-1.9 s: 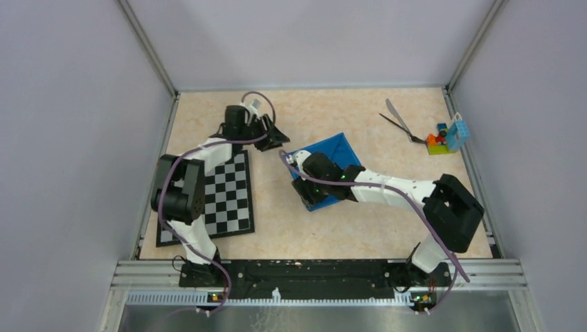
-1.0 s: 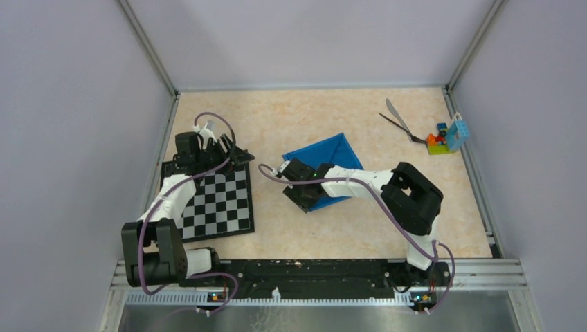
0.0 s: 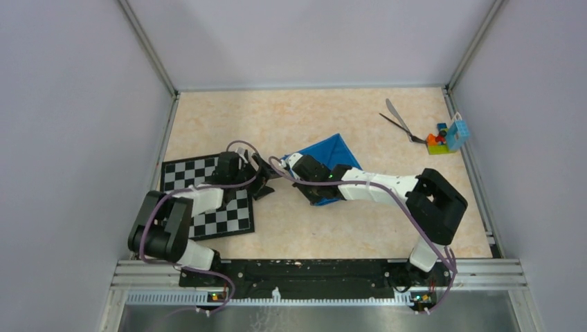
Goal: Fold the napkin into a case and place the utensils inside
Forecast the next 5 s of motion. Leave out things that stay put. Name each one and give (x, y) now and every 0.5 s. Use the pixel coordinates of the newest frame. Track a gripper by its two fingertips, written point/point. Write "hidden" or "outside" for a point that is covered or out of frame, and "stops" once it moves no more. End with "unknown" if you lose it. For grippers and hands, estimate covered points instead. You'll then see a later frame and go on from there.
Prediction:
blue cloth napkin: (326, 169) (326, 167) (326, 167) (282, 196) (290, 211) (310, 202) (317, 201) (317, 201) (319, 201) (325, 203) (327, 204)
robot's left gripper: (275, 188)/(284, 174) (290, 176)/(295, 164) (293, 169)/(293, 169) (269, 162)/(269, 162) (305, 171)/(305, 171) (335, 166)/(337, 166) (319, 158)/(339, 160) (290, 211)/(307, 211) (294, 206)/(310, 206) (293, 206)/(310, 206) (287, 220)/(305, 219)
robot's right gripper: (311, 195)/(311, 195) (311, 193)/(311, 193) (310, 193)/(311, 192) (269, 210)/(269, 210) (318, 211)/(318, 211) (340, 210)/(343, 210) (349, 200)/(361, 201) (348, 218)/(355, 218) (351, 223)/(352, 223) (359, 222)/(360, 222) (364, 220)/(374, 222)

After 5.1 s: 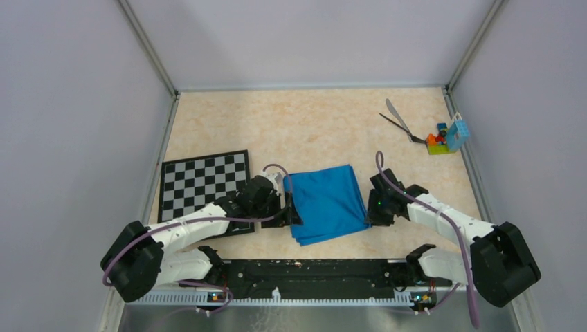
blue cloth napkin: (327, 204) (314, 196) stops
robot's left gripper: (285, 224)/(302, 222) (278, 213)/(297, 208) (278, 212)/(296, 208) (279, 228)/(292, 226) (283, 230)/(292, 228) (279, 227)/(296, 226) (271, 185)/(283, 182) (274, 178)/(280, 176) (278, 174)/(278, 174) (278, 188)/(287, 185) (281, 217)/(289, 216)
robot's right gripper: (366, 221)/(372, 223) (351, 217)/(351, 217) (347, 215)/(356, 217) (354, 220)/(354, 220) (353, 221)/(357, 221) (346, 185)/(358, 187) (335, 165)/(347, 167) (336, 163)/(345, 164) (348, 160)/(348, 160) (349, 181)/(358, 182) (349, 215)/(358, 213)

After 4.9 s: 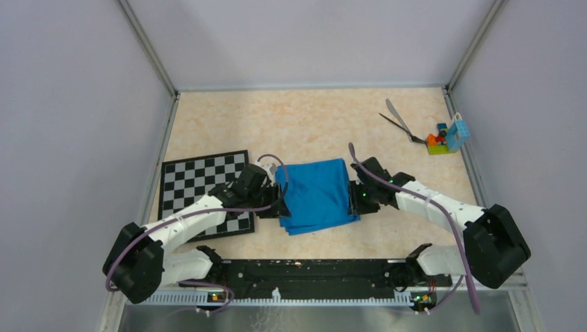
robot's left gripper: (282, 215)/(290, 214) (278, 221)/(286, 219) (278, 223)/(286, 221) (279, 226)/(287, 224) (288, 227)/(288, 227) (288, 222)/(294, 221) (282, 221)/(295, 219) (290, 221)/(290, 221) (296, 223)/(296, 223) (296, 226)/(296, 226) (300, 228)/(301, 228)

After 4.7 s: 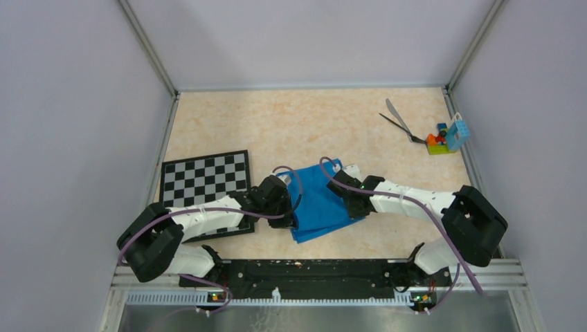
blue cloth napkin: (325, 200) (326, 200) (327, 201) (327, 201) (332, 196) (332, 190) (327, 188) (321, 191) stops
robot's left gripper: (297, 227)/(297, 227) (304, 233)/(306, 233) (292, 220)/(304, 218) (288, 192)/(289, 192) (293, 188)/(293, 188) (295, 170)/(296, 169) (306, 166)/(317, 166) (330, 209)/(342, 212) (347, 218)/(357, 221) (350, 217)/(356, 219) (356, 216)/(356, 216)
robot's right gripper: (358, 212)/(359, 212) (364, 206)/(365, 206) (370, 205)/(370, 205) (369, 205)/(370, 205) (377, 201)/(377, 201) (365, 195)/(375, 196) (369, 201)/(370, 201) (356, 210)/(362, 213) (358, 216)/(360, 217) stops

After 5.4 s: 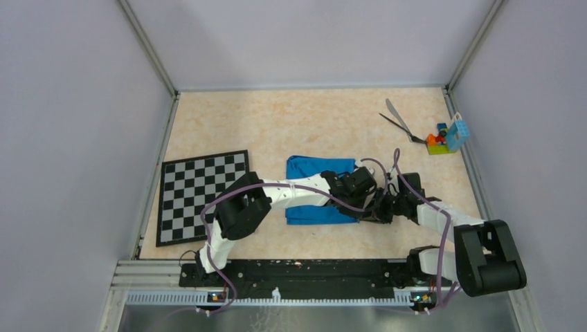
robot's left gripper: (355, 217)/(359, 218) (327, 204)/(335, 206) (299, 208)/(305, 208) (293, 198)/(300, 199) (298, 184)/(303, 184) (305, 166)/(309, 166) (306, 157)/(317, 156) (306, 208)/(312, 208) (303, 226)/(311, 226) (279, 185)/(297, 185) (244, 183)/(262, 181)
robot's right gripper: (358, 217)/(360, 218) (359, 210)/(371, 216) (355, 215)/(361, 217) (364, 214)/(365, 214) (353, 194)/(359, 195) (355, 214)/(356, 214) (347, 173)/(354, 175) (352, 177)/(353, 178) (353, 174)/(355, 175) (333, 168)/(351, 166) (301, 211)/(320, 205)

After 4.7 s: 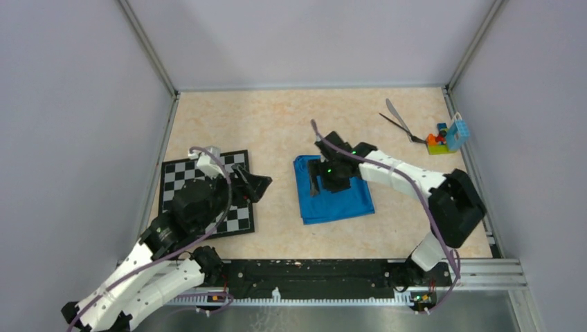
blue cloth napkin: (333, 188) (333, 188) (333, 188) (333, 188) (329, 191) (324, 193) (322, 197) (319, 200) (318, 204) (316, 207) (313, 208)
robot's left gripper: (252, 180)/(271, 178) (239, 185)/(257, 184) (229, 185)/(247, 184) (226, 185)/(244, 184) (257, 204)/(275, 195) (275, 200)/(290, 184) (280, 190)/(288, 180) (279, 178)/(279, 178) (275, 179)/(275, 179) (282, 180)/(282, 180) (275, 188)/(275, 188)
robot's right gripper: (312, 194)/(331, 191) (296, 216)/(313, 210) (302, 218)/(311, 215) (308, 215)/(309, 214) (302, 216)/(303, 216) (304, 217)/(304, 216) (303, 218)/(303, 217) (301, 225)/(301, 225) (302, 234)/(302, 234) (308, 228)/(315, 224) (305, 221)/(319, 208)

